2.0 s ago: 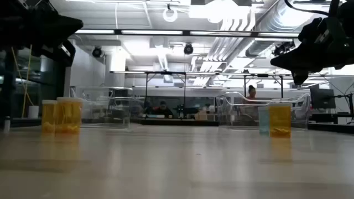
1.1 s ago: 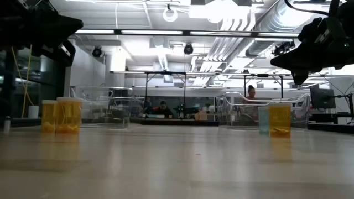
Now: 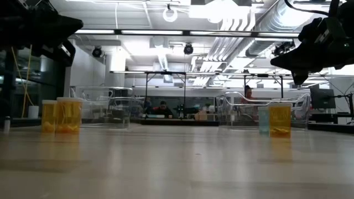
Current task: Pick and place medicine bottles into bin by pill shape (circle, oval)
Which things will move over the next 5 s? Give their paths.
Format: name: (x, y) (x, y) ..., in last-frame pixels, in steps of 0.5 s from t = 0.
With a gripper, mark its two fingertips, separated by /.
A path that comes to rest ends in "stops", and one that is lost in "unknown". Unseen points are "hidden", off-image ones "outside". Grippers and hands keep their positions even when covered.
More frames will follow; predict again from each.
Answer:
small amber pill bottle: (49, 116) (49, 116) (49, 116) (49, 116) (49, 116) (49, 116) (49, 116) (49, 116) (49, 116) (49, 116) (67, 95)
robot's left gripper: (85, 26)/(85, 25) (85, 26)/(85, 25) (88, 9)/(88, 9) outside (80, 38)/(74, 30) (50, 82)/(39, 78) (54, 91)/(45, 89) (63, 100)/(53, 101) (63, 105)/(53, 105) (64, 111)/(54, 112) (60, 111)/(55, 112)

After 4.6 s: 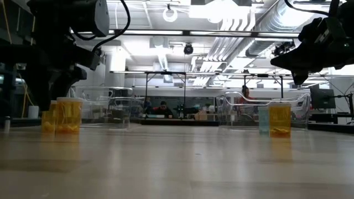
small amber pill bottle: (49, 116) (71, 90) (93, 64) (111, 54) (115, 98) (123, 105) (124, 106) (124, 108) (125, 110) (123, 114) (121, 117)
robot's left gripper: (64, 111)/(54, 112) (59, 111)/(53, 112) (72, 64)/(68, 62) (112, 51)/(113, 50) (111, 93)/(113, 93) (121, 99)/(124, 99) (123, 101)/(127, 101) (123, 101)/(127, 101) (123, 101)/(127, 101) (122, 101)/(128, 101) (124, 97)/(129, 97)

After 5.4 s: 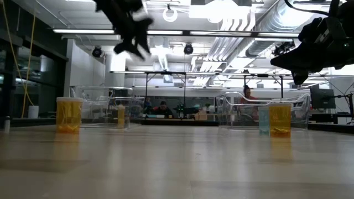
medium amber pill bottle: (280, 120) (280, 120) (280, 120) (280, 120) (280, 120) (280, 120) (280, 120) (280, 120) (281, 120) (270, 88) (237, 44)
robot's left gripper: (144, 52)/(149, 48) outside outside outside outside outside outside outside outside outside outside
robot's right gripper: (270, 64)/(270, 64) (270, 64)/(270, 64) (270, 28)/(270, 28) outside (265, 37)/(265, 37) (277, 65)/(283, 68) (268, 88)/(287, 89) (270, 114)/(288, 110) (270, 115)/(282, 112) (272, 91)/(280, 93) outside/(213, 2)

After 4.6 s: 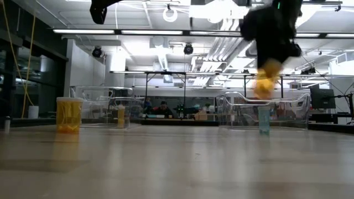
medium amber pill bottle: (267, 80) (230, 36) (208, 7) (244, 44) (269, 91) (267, 111) (265, 114) stops
robot's right gripper: (258, 70)/(265, 76) outside/(210, 0) outside (249, 42)/(256, 44) (260, 88)/(270, 87) (261, 108)/(271, 106) (258, 110)/(271, 108) (257, 106)/(271, 103) (240, 51)/(251, 60) outside/(241, 10) outside/(241, 7)

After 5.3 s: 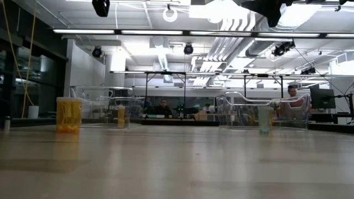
large amber pill bottle: (69, 115) (69, 115) (69, 115) (69, 115) (69, 115) (69, 115) (69, 115) (69, 115) (69, 115) (69, 115) (77, 103)
robot's left gripper: outside outside outside outside outside (118, 14)/outside (85, 67)/(76, 60) (87, 86)/(78, 85) (86, 105)/(76, 108) (82, 112)/(74, 115) (83, 106)/(78, 108)
robot's right gripper: outside/(241, 5) outside/(241, 4) outside/(241, 4) outside/(239, 17) (236, 23)/(239, 39) (234, 13)/(236, 28) (234, 15)/(237, 29) (236, 18)/(238, 32) (237, 20)/(239, 33) (237, 20)/(239, 33) (235, 17)/(238, 31)

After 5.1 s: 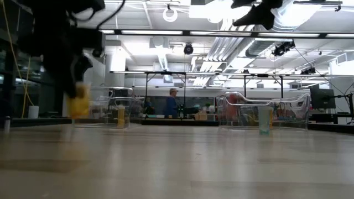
large amber pill bottle: (79, 100) (129, 26) (144, 18) (159, 9) (162, 6) (163, 6) (174, 5) (189, 3) (187, 0) hidden hidden
robot's left gripper: (89, 96)/(85, 96) (134, 31)/(134, 21) (150, 26)/(150, 16) (160, 15)/(161, 4) (163, 11)/outside (163, 12)/outside (162, 11)/outside outside outside outside outside
robot's right gripper: (230, 10)/(233, 25) outside/(195, 3) (170, 3)/(172, 22) (158, 4)/(163, 25) (157, 4)/(161, 21) (159, 8)/(161, 19) (169, 10)/(170, 19) (189, 7)/(191, 16) outside outside outside

